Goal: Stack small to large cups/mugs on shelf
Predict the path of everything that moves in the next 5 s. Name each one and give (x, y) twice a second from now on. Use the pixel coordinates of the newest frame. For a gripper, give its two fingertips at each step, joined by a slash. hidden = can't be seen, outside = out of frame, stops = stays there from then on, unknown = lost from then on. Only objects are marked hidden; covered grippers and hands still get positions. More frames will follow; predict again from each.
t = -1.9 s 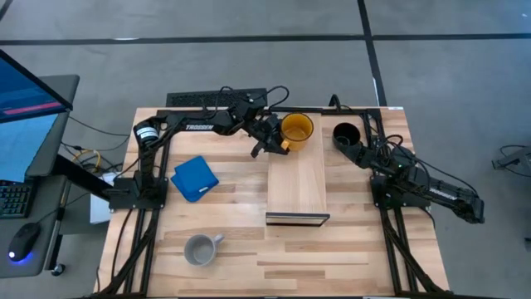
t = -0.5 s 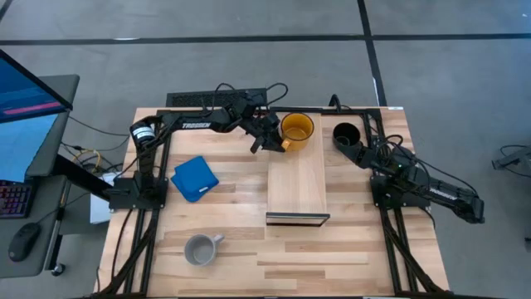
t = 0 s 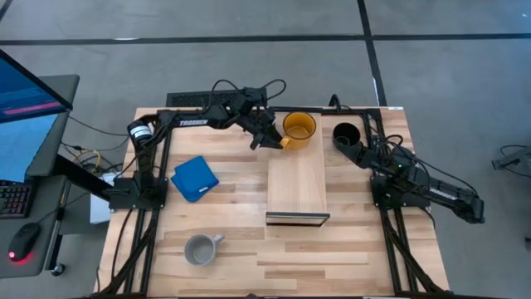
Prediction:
robot's left gripper: (284, 142)/(282, 147) (281, 139)/(280, 143) (271, 132)/(271, 137) (269, 138)/(269, 145) (288, 147)/(287, 156) (288, 144)/(289, 152) (287, 144)/(288, 152) (286, 140)/(288, 148) (283, 133)/(287, 142) (280, 132)/(284, 140) (276, 138)/(280, 146)

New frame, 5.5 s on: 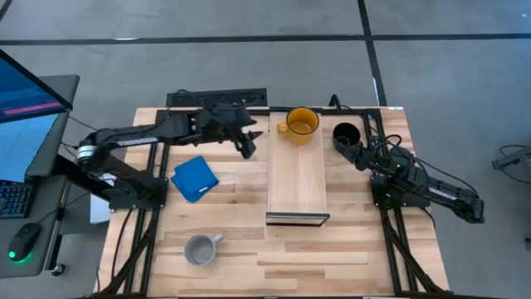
robot's left gripper: (257, 122)/(262, 131) (226, 126)/(234, 135) (217, 146)/(226, 153) (229, 193)/(235, 202) (206, 226)/(213, 234) (186, 246)/(197, 247) (189, 255)/(200, 256) (181, 254)/(190, 254) (184, 250)/(191, 251) (180, 253)/(188, 254) (182, 247)/(189, 248)

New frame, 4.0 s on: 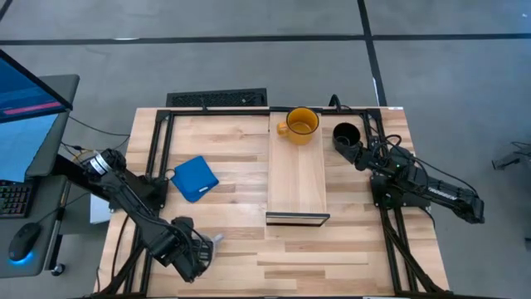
light gray mug: (202, 250) (202, 250) (202, 250) (202, 250) (205, 251) (210, 244) (221, 224) (236, 198) (250, 172) (271, 165) (280, 160)
robot's left gripper: (184, 250)/(191, 251) (180, 253)/(188, 254) (182, 247)/(189, 248) (180, 252)/(186, 253) (189, 247)/(190, 247) (195, 240)/(195, 240) (202, 222)/(203, 222) (205, 195)/(206, 195) (237, 168)/(237, 168) (262, 159)/(262, 159) (271, 153)/(271, 153)

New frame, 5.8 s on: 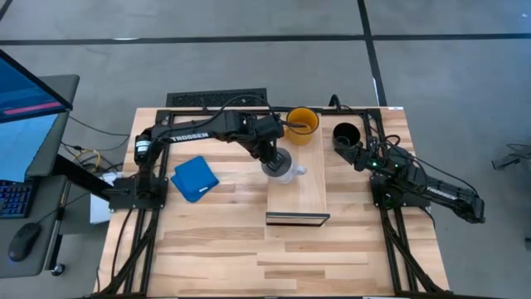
light gray mug: (280, 166) (280, 168) (283, 169) (285, 169) (287, 169) stops
robot's left gripper: (271, 158)/(271, 158) (270, 159)/(271, 160) (274, 159)/(275, 160) (274, 160)/(275, 161) (274, 159)/(279, 162) (280, 157)/(285, 162) (280, 152)/(285, 157) (283, 142)/(287, 147) (285, 174)/(287, 182) (278, 173)/(282, 183) (236, 155)/(242, 164)
robot's right gripper: (335, 148)/(335, 148) (335, 148)/(335, 148) (335, 148)/(335, 148) (335, 148)/(335, 148) (335, 148)/(335, 148) (335, 148)/(335, 148) (335, 148)/(335, 148) (335, 148)/(335, 148) (336, 154)/(335, 153) (346, 160)/(345, 159) (347, 159)/(346, 158)

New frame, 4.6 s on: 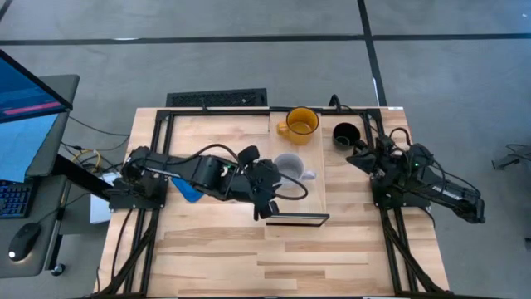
robot's left gripper: (276, 174)/(280, 183) (225, 156)/(232, 165) (227, 167)/(231, 175) (222, 157)/(224, 165) (218, 148)/(221, 156) (221, 156)/(222, 164) (221, 157)/(222, 165) (221, 158)/(222, 166) (221, 158)/(222, 166) (231, 166)/(232, 173) (247, 169)/(247, 176)
robot's right gripper: (348, 159)/(347, 158) (347, 158)/(346, 157) (346, 152)/(345, 151) (345, 149)/(345, 149) (333, 151)/(333, 150) (316, 165)/(316, 164) (314, 167)/(314, 166) (312, 178)/(312, 177) (303, 187)/(303, 186) (299, 190)/(299, 189) (300, 192)/(300, 191)

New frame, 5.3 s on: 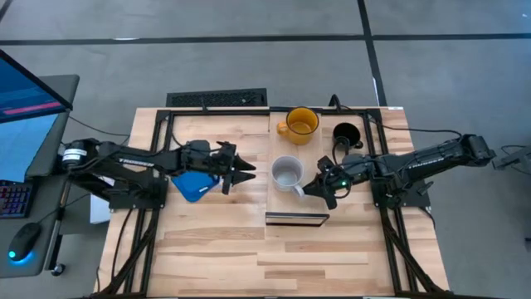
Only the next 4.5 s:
robot's left gripper: (256, 168)/(256, 175) (273, 171)/(272, 178) (277, 164)/(276, 170) (275, 163)/(274, 169) (275, 169)/(274, 174) (277, 163)/(276, 169) (276, 160)/(275, 166) (274, 171)/(273, 176) (276, 167)/(274, 173) (275, 172)/(273, 177)

